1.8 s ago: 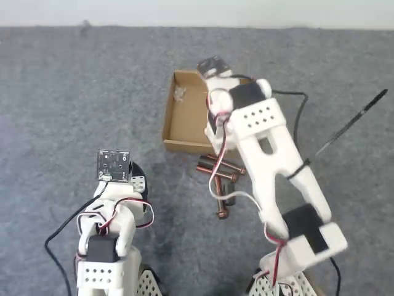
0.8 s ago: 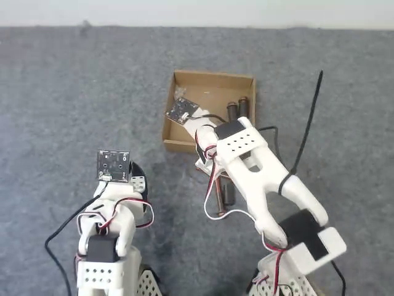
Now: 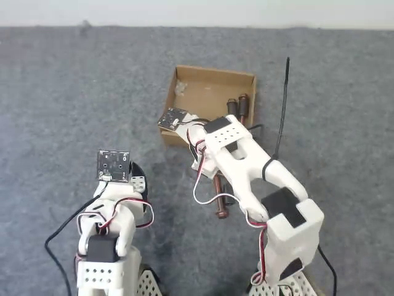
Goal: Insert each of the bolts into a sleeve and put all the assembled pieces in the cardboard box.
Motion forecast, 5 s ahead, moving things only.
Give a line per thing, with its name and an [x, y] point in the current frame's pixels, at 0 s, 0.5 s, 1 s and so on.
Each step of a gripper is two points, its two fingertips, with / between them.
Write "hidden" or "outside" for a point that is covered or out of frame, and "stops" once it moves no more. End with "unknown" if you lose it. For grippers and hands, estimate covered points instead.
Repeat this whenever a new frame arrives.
right gripper: [204, 167]/[213, 154] [206, 165]/[213, 155] [218, 165]/[226, 157] [247, 167]/[257, 162] [270, 177]/[281, 174] [279, 183]/[290, 181] [285, 182]/[296, 180] [286, 183]/[297, 182] [283, 184]/[294, 183] [290, 181]/[301, 181] [298, 179]/[309, 180]

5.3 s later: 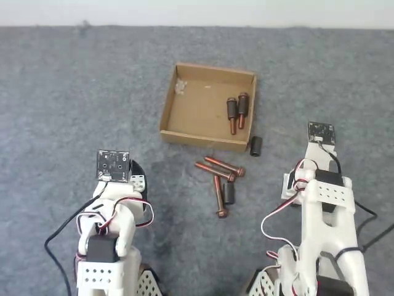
left gripper: [127, 162]/[130, 161] [127, 162]/[130, 161] [127, 162]/[130, 161] [127, 162]/[130, 161] [127, 162]/[130, 160] [151, 168]/[158, 169] [176, 174]/[185, 178] [200, 180]/[213, 186] [211, 186]/[225, 190] [217, 189]/[229, 192] [214, 189]/[223, 191]
right gripper: [296, 181]/[307, 183] [296, 181]/[307, 182] [292, 184]/[303, 185] [298, 184]/[309, 186] [309, 184]/[320, 186] stops

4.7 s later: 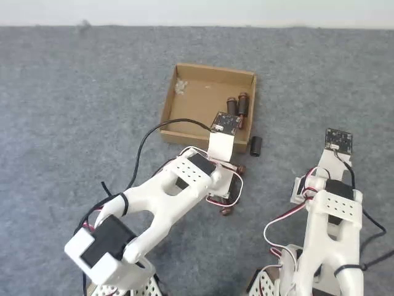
copper bolt: [223, 195] [215, 196] [207, 197] hidden [179, 197] stops
left gripper: [219, 190]/[228, 192] [212, 189]/[220, 191] [207, 187]/[215, 190] [193, 181]/[199, 187] [181, 175]/[189, 187] [171, 177]/[184, 189] [167, 181]/[182, 190] [165, 185]/[180, 191] [163, 188]/[179, 191] [164, 188]/[181, 192] [163, 194]/[179, 198]

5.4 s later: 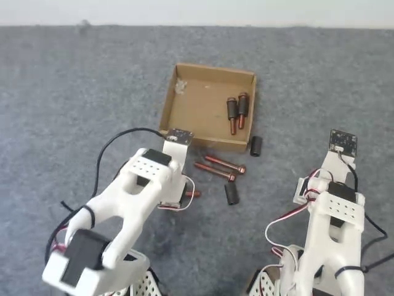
copper bolt: [179, 195] [177, 185] [175, 176] [174, 177] [173, 177] [175, 175] [179, 175] [178, 175] [171, 173] [164, 170] hidden
left gripper: [166, 191]/[182, 195] [165, 179]/[180, 180] [164, 169]/[178, 167] [163, 170]/[179, 168] [163, 174]/[179, 172] [168, 172]/[182, 170] [174, 171]/[188, 169] [173, 167]/[184, 166] [167, 164]/[176, 163] [156, 159]/[164, 157] [148, 154]/[156, 152]
right gripper: [311, 186]/[322, 189] [311, 186]/[322, 189] [311, 186]/[322, 189] [311, 186]/[322, 189] [311, 186]/[322, 189] [311, 186]/[322, 189] [311, 186]/[322, 189] [311, 186]/[322, 189] [310, 186]/[321, 188] [289, 180]/[300, 182] [246, 158]/[257, 157]

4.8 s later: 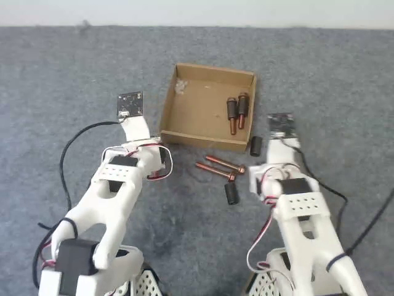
black sleeve: hidden [229, 135] [221, 117] [221, 134] [221, 147] [221, 148] [221, 149] hidden hidden hidden hidden
copper bolt: hidden hidden hidden hidden [151, 142] [150, 128] [167, 105] [198, 108] [221, 120] [221, 113] [223, 115]
left gripper: [149, 154]/[157, 152] [148, 154]/[156, 152] [148, 154]/[156, 152] [147, 146]/[155, 144] [145, 140]/[154, 138] [144, 125]/[153, 123] [162, 103]/[171, 101] [193, 105]/[202, 105] [216, 116]/[225, 118] [216, 109]/[226, 110] [220, 111]/[229, 112]
right gripper: [261, 173]/[272, 172] [223, 137]/[235, 133] [214, 118]/[227, 115] [214, 134]/[227, 131] [215, 147]/[227, 144] stops

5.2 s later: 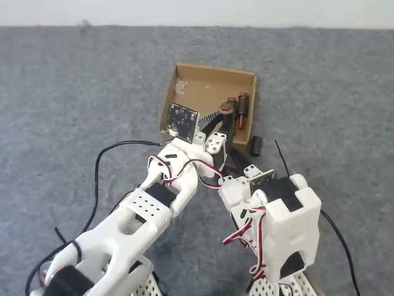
copper bolt: [225, 117] [223, 118] [222, 126] [221, 134] [220, 141] [221, 146] [222, 149] stops
left gripper: [221, 113]/[230, 114] [219, 114]/[228, 115] [218, 122]/[227, 123] [216, 129]/[226, 131] [215, 137]/[224, 139] [215, 136]/[233, 142] [204, 121]/[230, 128] [172, 116]/[194, 119] [131, 122]/[142, 123] [109, 141]/[113, 140] [113, 165]/[117, 164]

